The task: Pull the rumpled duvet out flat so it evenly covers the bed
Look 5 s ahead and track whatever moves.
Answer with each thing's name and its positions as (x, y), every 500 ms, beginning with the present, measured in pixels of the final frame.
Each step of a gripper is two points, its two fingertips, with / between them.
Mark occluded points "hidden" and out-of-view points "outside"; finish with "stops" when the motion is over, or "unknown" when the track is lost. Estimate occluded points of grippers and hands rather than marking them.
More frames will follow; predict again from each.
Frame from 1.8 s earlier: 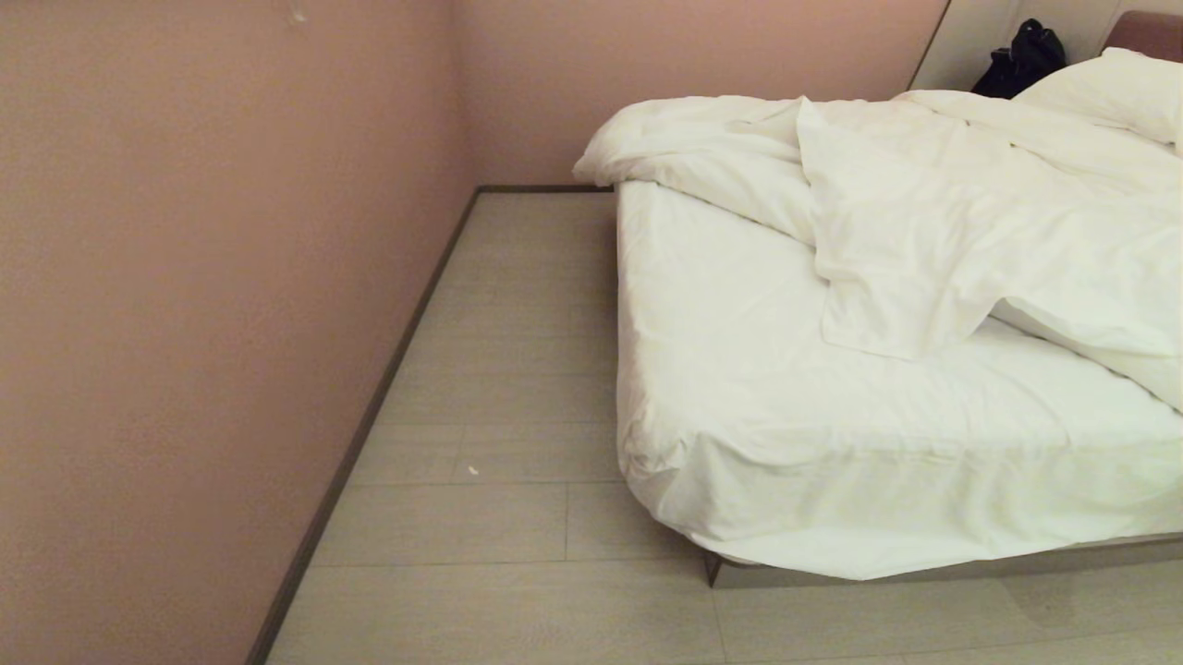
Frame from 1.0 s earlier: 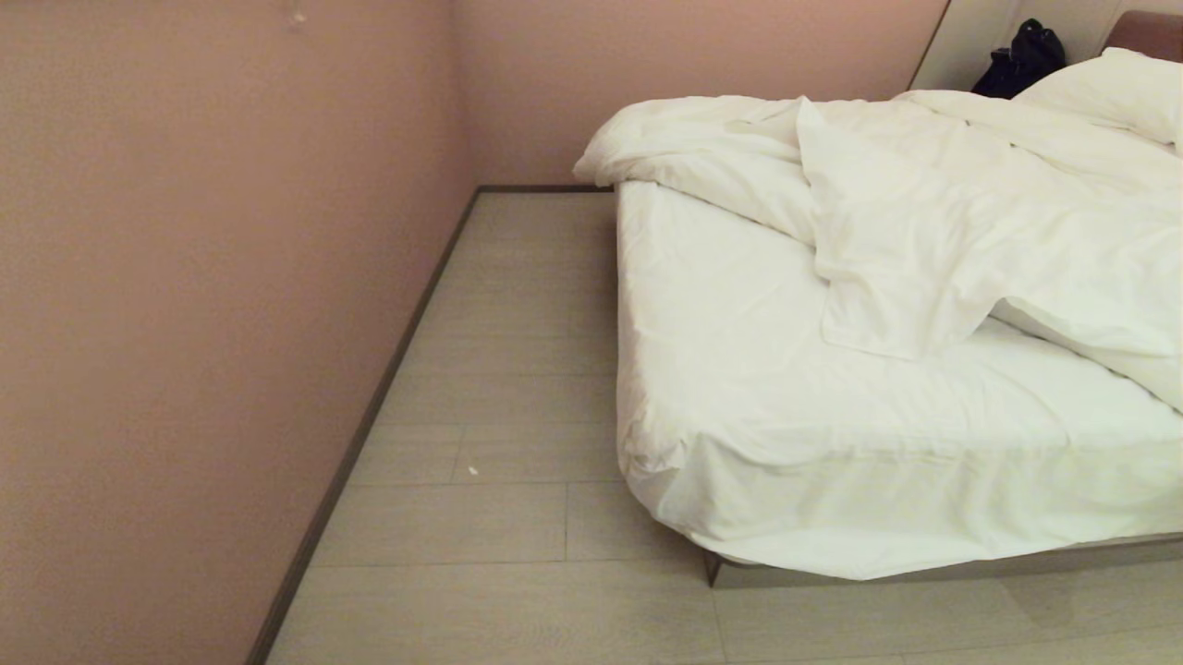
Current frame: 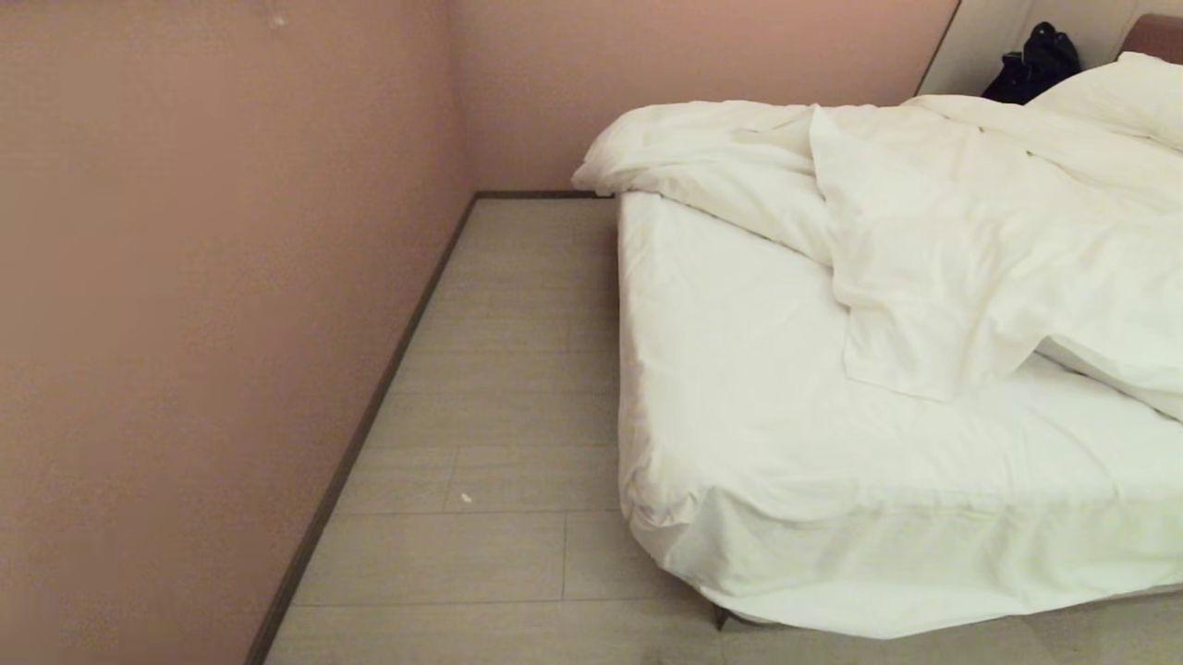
white duvet: (980, 236) (993, 253) (993, 253) (974, 259) (955, 264) (935, 270) (909, 281) (890, 294) (874, 303) stops

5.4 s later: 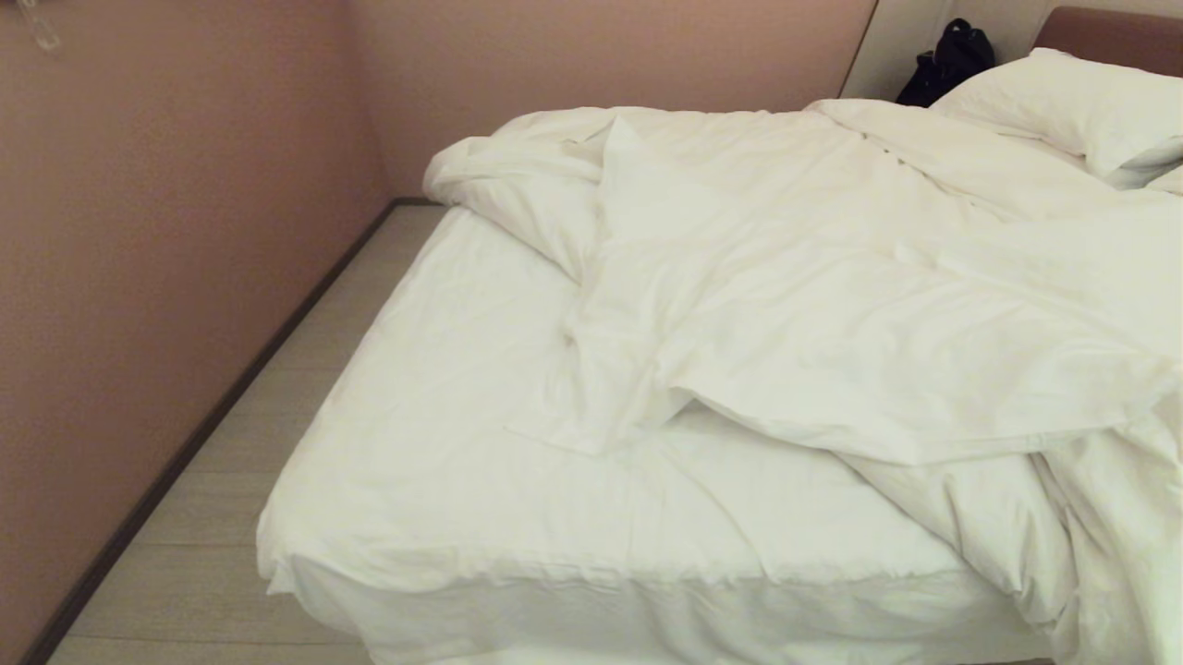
robot's left gripper: outside outside outside (135, 593)/(138, 593) (272, 518)/(274, 518) (359, 484)/(361, 483) (434, 452)/(436, 451) (497, 461)/(498, 460) (537, 461)/(539, 461) (578, 437)/(580, 438) (605, 438)/(610, 440)

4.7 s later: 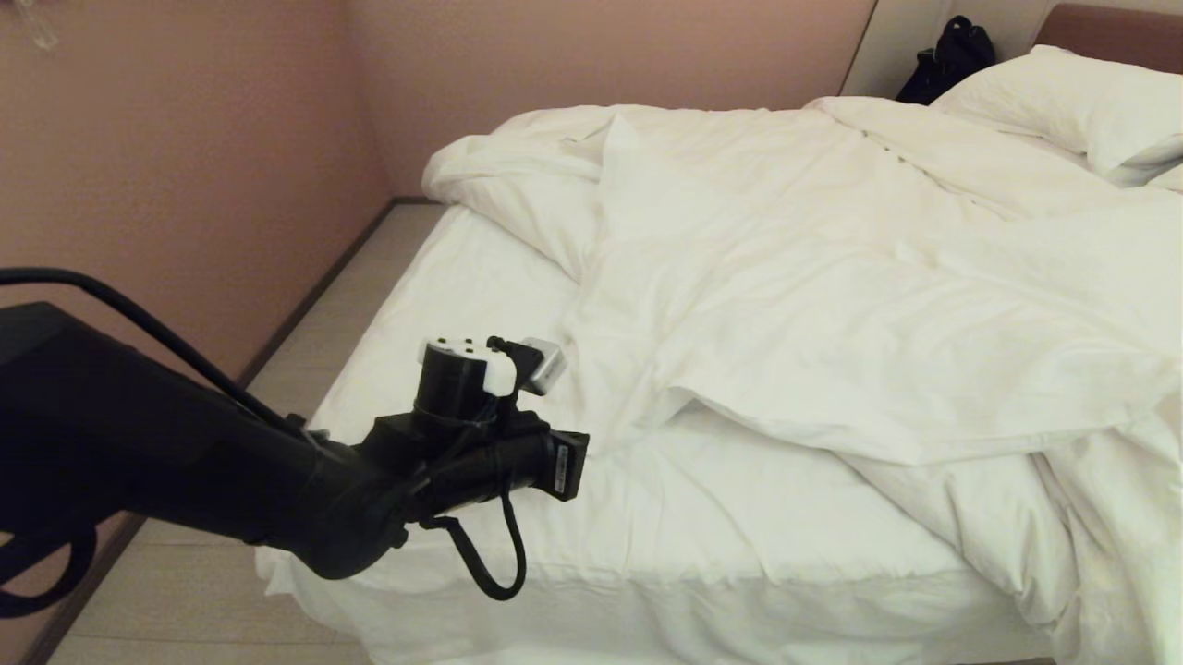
white duvet: (874, 303) (874, 303) (874, 303) (874, 303) (874, 303) (874, 303) (874, 303) (872, 303) (866, 306) (856, 312) (831, 327)
robot's left gripper: (586, 435)/(588, 436) (604, 433)/(627, 445) (606, 434)/(664, 468) (602, 401)/(671, 440) (597, 396)/(667, 433) (591, 393)/(658, 428) (583, 376)/(650, 406) (590, 379)/(631, 398) (600, 387)/(602, 389) (566, 387)/(569, 388) (488, 366)/(492, 368)

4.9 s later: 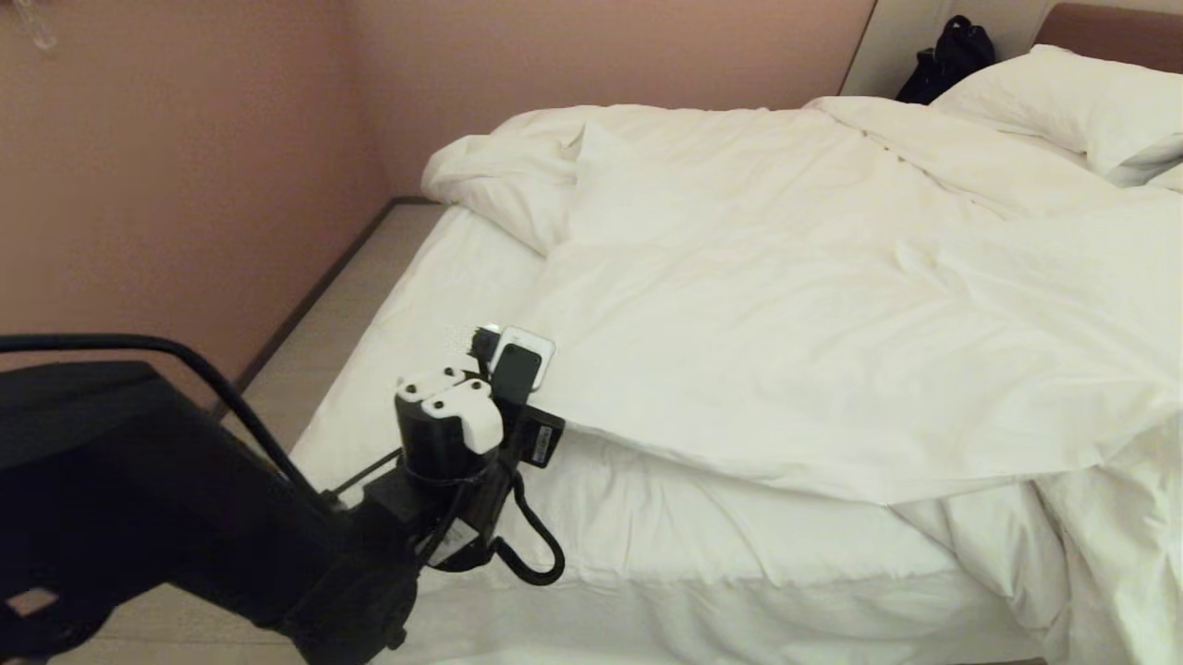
white duvet: (843, 320) (797, 348) (750, 376) (694, 398) (652, 416) (645, 421) stops
robot's left gripper: (517, 372)/(520, 374) (373, 356)/(377, 356) (263, 360)/(269, 360) (114, 414)/(121, 415) outside outside outside outside outside stops

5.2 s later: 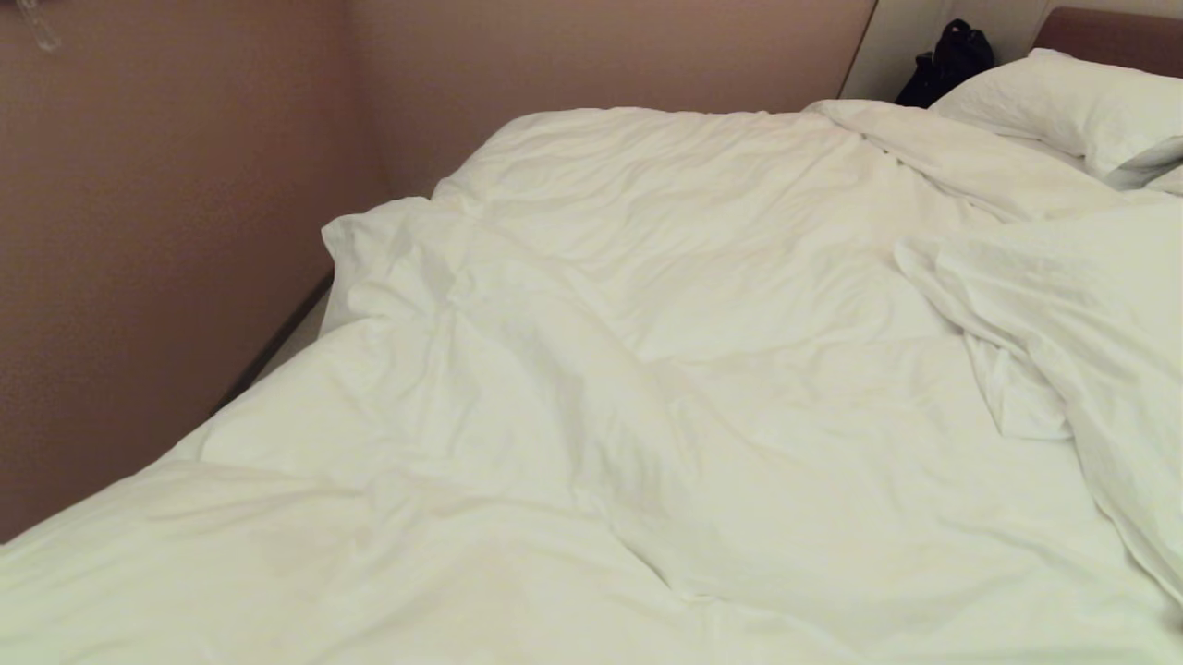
white duvet: (649, 427) (656, 425) (658, 425) (648, 427) (656, 425) (664, 424) (670, 423) (671, 423) (674, 423) stops

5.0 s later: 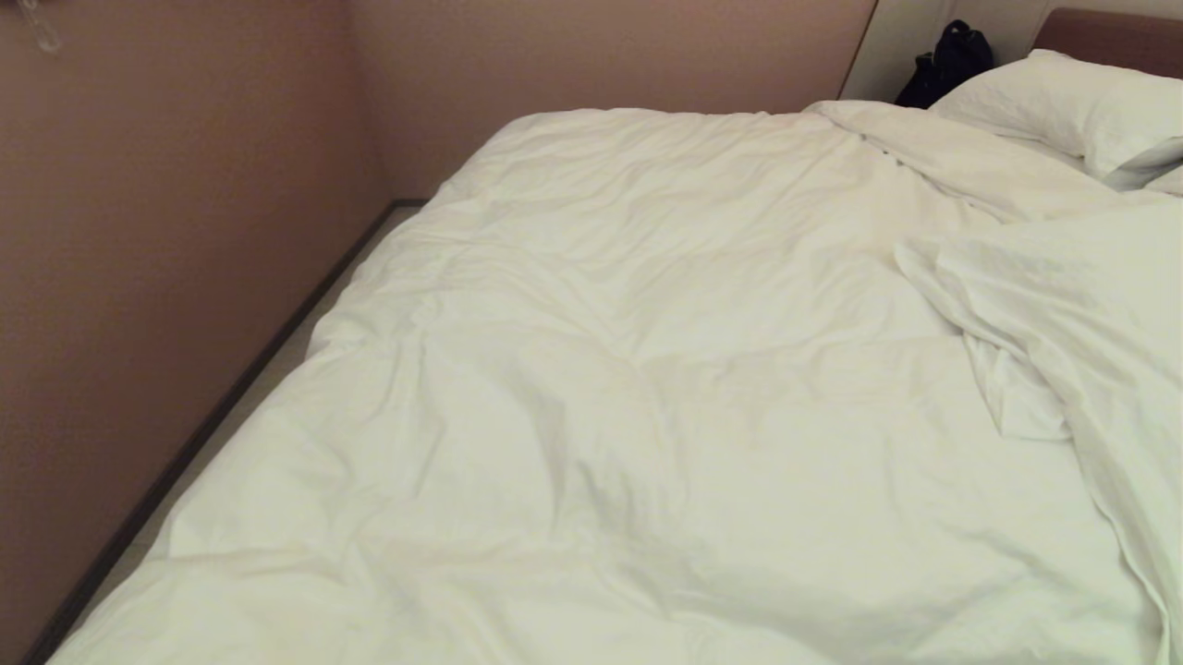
robot's left gripper: outside outside outside outside outside outside outside outside outside (206, 508)/(209, 507) (332, 423)/(343, 420)

